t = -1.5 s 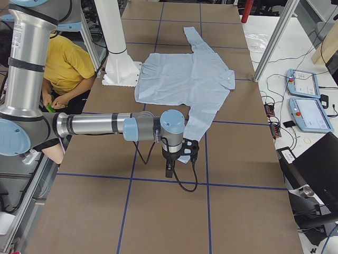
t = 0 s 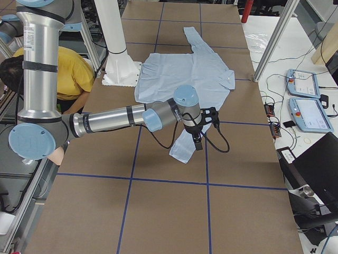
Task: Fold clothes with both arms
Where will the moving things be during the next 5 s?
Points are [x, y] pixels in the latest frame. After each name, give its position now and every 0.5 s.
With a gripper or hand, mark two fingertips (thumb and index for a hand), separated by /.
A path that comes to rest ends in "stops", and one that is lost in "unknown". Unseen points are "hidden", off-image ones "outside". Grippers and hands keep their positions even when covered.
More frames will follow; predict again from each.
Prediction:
robot's right gripper: [196, 132]/[200, 149] [195, 135]/[195, 150] [191, 147]/[191, 160] [187, 152]/[186, 163] [184, 155]/[184, 164] [185, 160]/[185, 160] [193, 148]/[193, 148] [194, 148]/[194, 150] [192, 153]/[192, 162] [189, 153]/[188, 162] [187, 155]/[186, 163]

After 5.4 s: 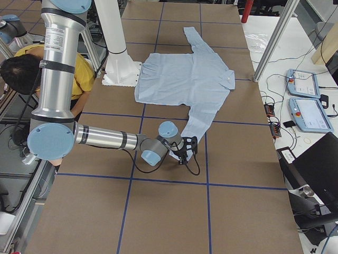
light blue shirt: [188, 86] [188, 84] [188, 82] [188, 80] [187, 79] stops
green-handled reacher stick: hidden hidden hidden [69, 123] [69, 124] [68, 125] [65, 129] [62, 134] [63, 137] stops
robot's left gripper: outside outside outside outside outside outside outside outside [202, 0]/[199, 5] [194, 11]/[192, 14] [191, 20]/[189, 23]
robot's right gripper: [186, 157]/[186, 162] [188, 155]/[188, 156] [200, 127]/[200, 127] [209, 87]/[209, 87] [210, 64]/[210, 64] [209, 58]/[209, 58] [205, 50]/[205, 55] [211, 48]/[210, 57] [217, 60]/[217, 70] [214, 81]/[216, 92] [212, 90]/[215, 102]

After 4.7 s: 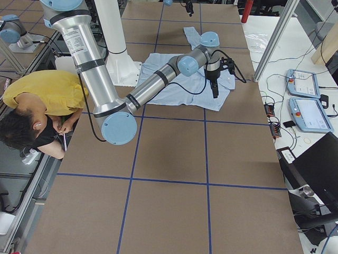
hand on the left: [61, 129]/[61, 133] [60, 129]/[60, 133] [59, 129]/[59, 133] [58, 130]/[59, 134] [57, 131]/[58, 135] [64, 137]/[65, 141] [68, 140]/[69, 145] [66, 139]/[66, 144] [64, 139]/[64, 143] [64, 134]/[63, 139] [65, 124]/[63, 130]
robot's left gripper: [192, 15]/[191, 17] [190, 22]/[187, 26] [188, 26]/[186, 29] [187, 27]/[184, 30] [186, 28]/[184, 30] [185, 29]/[185, 29] [190, 27]/[190, 27] [204, 30]/[204, 30] [208, 44]/[208, 44] [199, 65]/[199, 65] [191, 73]/[190, 75]

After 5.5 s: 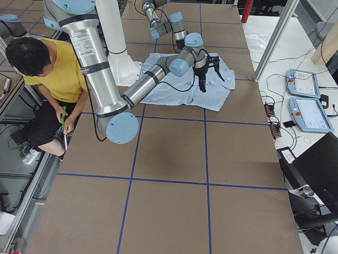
hand on the left: [66, 114]/[63, 122] [62, 122]/[60, 128] [58, 129]/[58, 134] stops
hand on the right: [65, 129]/[65, 134] [62, 128]/[62, 133] [60, 128]/[60, 133] stops
robot's left gripper: [189, 63]/[186, 66] [198, 46]/[192, 50] [203, 36]/[197, 40] [203, 36]/[197, 40] [203, 36]/[197, 40] [203, 36]/[197, 40] [203, 36]/[197, 40] [198, 39]/[194, 42] [181, 43]/[178, 46] [163, 48]/[162, 52] [157, 51]/[156, 55]
robot's right gripper: [204, 80]/[204, 91] [206, 75]/[207, 85] [209, 71]/[210, 78] [203, 73]/[205, 78] [198, 78]/[202, 81] [199, 83]/[203, 85] [211, 96]/[218, 98] [199, 86]/[203, 94] [184, 80]/[182, 91] [171, 86]/[168, 96] [168, 86]/[165, 96]

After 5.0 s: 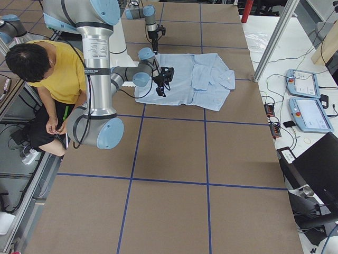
robot's right gripper: [168, 86]/[165, 96] [168, 86]/[165, 96] [168, 86]/[165, 96] [168, 86]/[165, 97] [164, 88]/[161, 98] [155, 90]/[151, 99] [149, 95]/[145, 103] [143, 97]/[139, 105] [141, 98]/[138, 105] [140, 99]/[138, 105] [139, 101]/[139, 103]

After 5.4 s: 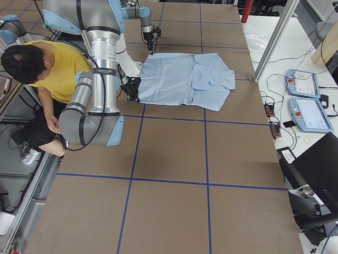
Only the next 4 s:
light blue shirt: [185, 80] [186, 78] [186, 77] [185, 76] [184, 75] [187, 77] [191, 79] stops
robot's left gripper: [152, 55]/[152, 55] [151, 53]/[151, 53] [147, 44]/[147, 44] [145, 26]/[145, 26] [167, 32]/[167, 32] [187, 34]/[187, 34] [198, 47]/[198, 47] [201, 52]/[201, 52] [201, 48]/[201, 51]
robot's right gripper: [139, 102]/[139, 102] [141, 96]/[141, 96] [137, 82]/[137, 82] [140, 69]/[140, 69] [164, 64]/[164, 64] [193, 73]/[193, 73] [205, 90]/[205, 90] [208, 96]/[208, 96] [209, 92]/[208, 94]

